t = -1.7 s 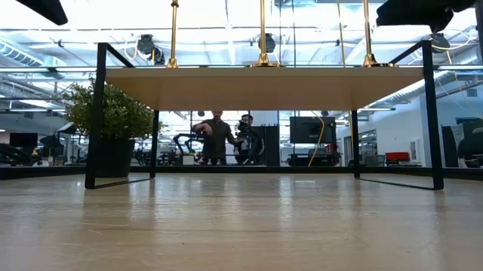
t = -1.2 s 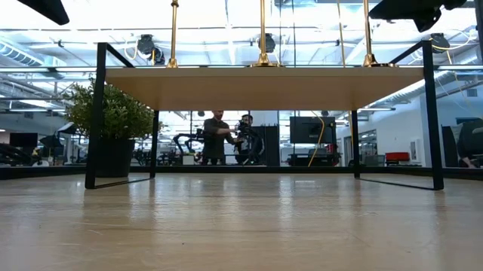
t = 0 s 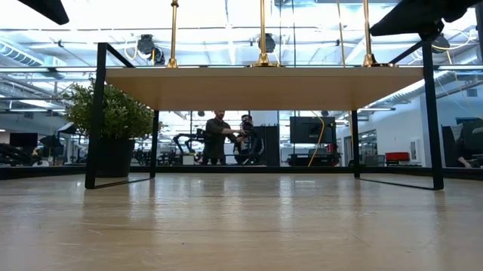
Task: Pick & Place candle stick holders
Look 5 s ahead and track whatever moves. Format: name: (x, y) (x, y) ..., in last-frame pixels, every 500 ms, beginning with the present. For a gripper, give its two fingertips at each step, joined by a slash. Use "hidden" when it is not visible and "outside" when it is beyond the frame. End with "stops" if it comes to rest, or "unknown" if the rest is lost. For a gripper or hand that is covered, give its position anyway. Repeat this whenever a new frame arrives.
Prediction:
robot's left gripper: (64, 25)/(64, 25) (63, 25)/(63, 25) (63, 25)/(64, 25) (62, 26)/(62, 26) (60, 26)/(60, 26) (61, 25)/(61, 25) (60, 25)/(60, 25) (60, 25)/(60, 25) (61, 23)/(61, 23) (79, 5)/(79, 5) outside
robot's right gripper: (367, 27)/(367, 27) (361, 25)/(361, 25) (360, 27)/(360, 27) (364, 33)/(364, 33) (393, 21)/(393, 21) (373, 10)/(373, 10) (367, 23)/(367, 23) (363, 26)/(363, 26) outside outside outside

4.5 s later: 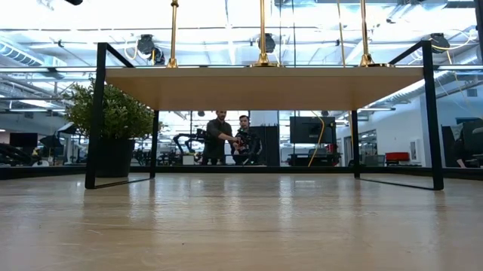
robot's left gripper: (79, 5)/(79, 5) outside outside outside outside (281, 8)/(281, 8) (280, 15)/(280, 15) (279, 22)/(279, 22) (280, 24)/(280, 24) stops

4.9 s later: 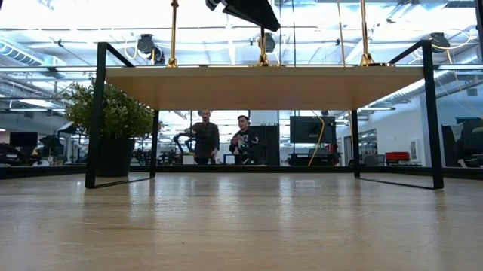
robot's left gripper: (279, 27)/(279, 27) outside outside outside outside outside outside outside outside outside outside
robot's right gripper: outside outside outside (372, 2)/(372, 2) (359, 31)/(359, 31) (358, 44)/(358, 44) (360, 29)/(360, 29) outside outside outside outside

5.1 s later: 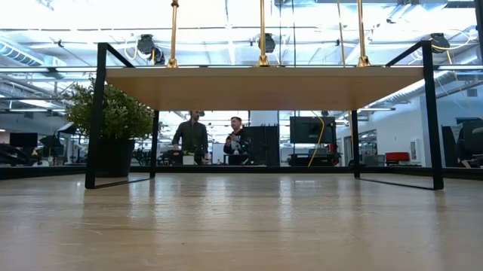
robot's right gripper: outside outside outside (425, 9)/(425, 9) (397, 39)/(397, 39) (381, 42)/(381, 42) (375, 36)/(375, 36) (382, 18)/(382, 18) (381, 28)/(381, 28) stops

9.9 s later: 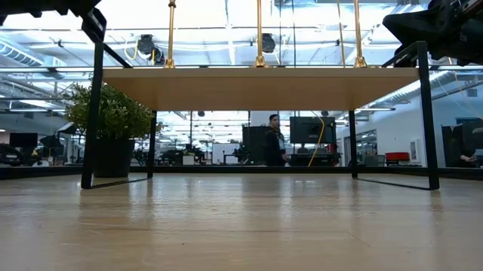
robot's left gripper: outside outside outside (119, 6)/(119, 6) (120, 28)/(120, 28) (122, 41)/(122, 41) (122, 47)/(122, 47) (122, 63)/(122, 63) (122, 72)/(122, 72) (122, 76)/(122, 76) (119, 81)/(118, 79)

